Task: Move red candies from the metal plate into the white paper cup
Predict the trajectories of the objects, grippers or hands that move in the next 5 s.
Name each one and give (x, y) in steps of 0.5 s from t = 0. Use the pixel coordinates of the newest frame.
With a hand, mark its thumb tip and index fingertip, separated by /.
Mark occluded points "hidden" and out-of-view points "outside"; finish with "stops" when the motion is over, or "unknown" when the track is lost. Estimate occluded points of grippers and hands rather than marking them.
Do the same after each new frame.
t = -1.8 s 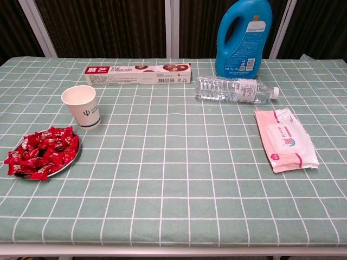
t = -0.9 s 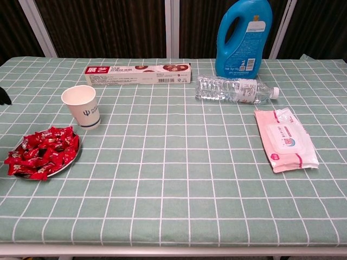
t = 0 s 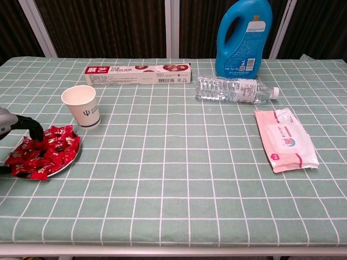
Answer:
red wrapped candy: (32, 143) (34, 142) (34, 141) (34, 142) (39, 122) (68, 74) hidden hidden hidden hidden hidden
red wrapped candy: (34, 154) (36, 153) (40, 151) (45, 149) (51, 129) (79, 84) hidden hidden hidden hidden hidden
red wrapped candy: (36, 162) (40, 160) (43, 159) (46, 158) (43, 158) stops
red wrapped candy: (16, 157) (17, 155) (20, 148) (23, 148) (20, 153) stops
red wrapped candy: (51, 158) (53, 156) (53, 160) (53, 162) (50, 166) stops
red wrapped candy: (23, 170) (29, 166) (33, 160) (28, 158) (24, 160) (24, 159) (24, 159) (24, 159) (24, 159) (24, 160) (22, 164)
left robot hand: (11, 170)/(41, 140) (19, 166)/(50, 138) (27, 160)/(50, 140) (39, 149)/(50, 144) (46, 127)/(50, 125) (75, 81)/(79, 79) (76, 90)/(82, 85) (75, 95)/(83, 86) (33, 100)/(46, 77) (47, 157)/(69, 133) (45, 164)/(67, 141)

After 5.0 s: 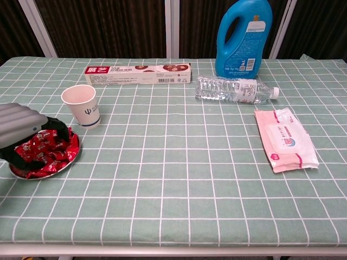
red wrapped candy: (43, 156) (42, 154) (42, 148) (46, 117) (66, 83) (71, 81) (74, 88) hidden hidden hidden hidden
red wrapped candy: (57, 147) (56, 152) (55, 153) (60, 125) (81, 92) (84, 92) (85, 98) (87, 97) stops
red wrapped candy: (49, 167) (41, 165) (35, 164) stops
left robot hand: (45, 164)/(67, 141) (47, 161)/(60, 146) (48, 155)/(55, 147) (53, 123)/(60, 117) (74, 89)/(80, 83) (78, 87)/(83, 81) (80, 94)/(86, 88) (82, 88)/(92, 85) (34, 96)/(43, 80) (12, 144)/(25, 118) (8, 161)/(23, 135)

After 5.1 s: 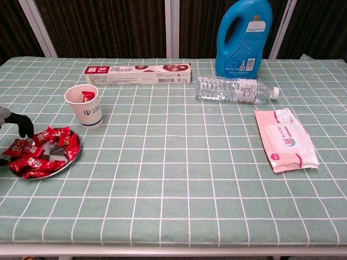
metal plate: (45, 154) (51, 152) (55, 151) stops
red wrapped candy: (16, 148) (20, 148) (24, 149) (27, 150) (38, 109) (65, 96) (78, 97) (81, 100) stops
red wrapped candy: (36, 163) (43, 161) (48, 159) (48, 159) (48, 159) (48, 159) (48, 159) (48, 159) (49, 159) (51, 159) (55, 159)
red wrapped candy: (19, 164) (25, 162) (30, 161) (31, 162) (31, 162) (31, 162) (31, 162) (31, 162) (33, 160) (33, 157) (35, 157)
red wrapped candy: (34, 152) (40, 148) (43, 147) (43, 147) (43, 147) (43, 147) (43, 147) (43, 147) (43, 147) (39, 146) (38, 145)
red wrapped candy: (42, 138) (50, 136) (54, 134) stops
left robot hand: (8, 162)/(23, 137) (15, 159)/(30, 143) (21, 155)/(30, 146) (23, 154)/(32, 146) (33, 113)/(39, 107) (64, 99)/(72, 92) (49, 95)/(60, 79) (35, 130)/(50, 111) (43, 163)/(55, 145) (44, 163)/(53, 150) (47, 162)/(54, 154)

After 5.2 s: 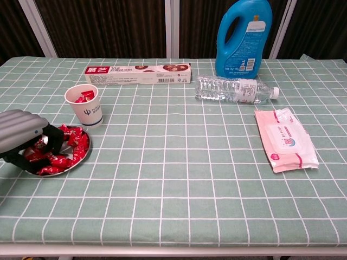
red wrapped candy: (56, 160) (54, 110) (80, 85) (85, 96) stops
red wrapped candy: (37, 157) (46, 153) (46, 153) (46, 153) (46, 153) (46, 153) (45, 153) (42, 152) (54, 90) (85, 88) (88, 95)
left robot hand: (48, 161)/(55, 154) (50, 113)/(53, 107) (76, 85)/(80, 77) (63, 95)/(74, 76) (26, 133)/(41, 115) (34, 160)/(48, 143) (39, 162)/(48, 148) (42, 158)/(46, 147) (55, 95)/(57, 85) (82, 93)/(89, 84) (43, 97)/(57, 79)

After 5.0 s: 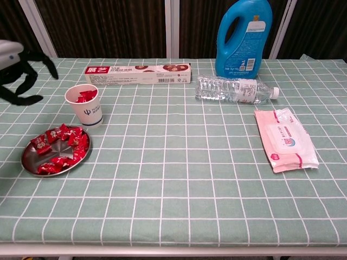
red wrapped candy: (41, 145) (41, 145) (42, 144) (42, 137) (55, 117) (76, 94) (74, 92) stops
left robot hand: (43, 97)/(57, 79) (30, 144)/(46, 129) (36, 148)/(49, 138) (39, 143)/(47, 134) (53, 124)/(59, 115) (75, 101)/(82, 91) (74, 93)/(94, 65) (43, 124)/(60, 105) (48, 146)/(66, 128) (48, 147)/(64, 132) (50, 148)/(66, 134)

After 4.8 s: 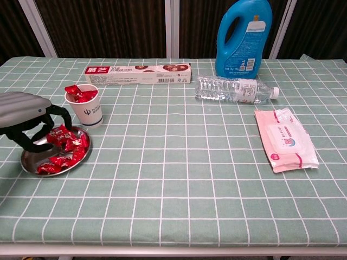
red wrapped candy: (55, 138) (54, 144) (52, 145) (51, 146) (49, 144) (58, 112) (75, 90) (81, 97) stops
left robot hand: (53, 146)/(69, 130) (46, 151)/(61, 139) (51, 152)/(59, 140) (52, 153)/(58, 141) (49, 149)/(55, 139) (58, 117)/(63, 107) (74, 94)/(80, 84) (64, 97)/(76, 80) (39, 115)/(56, 92) (42, 158)/(61, 139) (55, 174)/(72, 158)

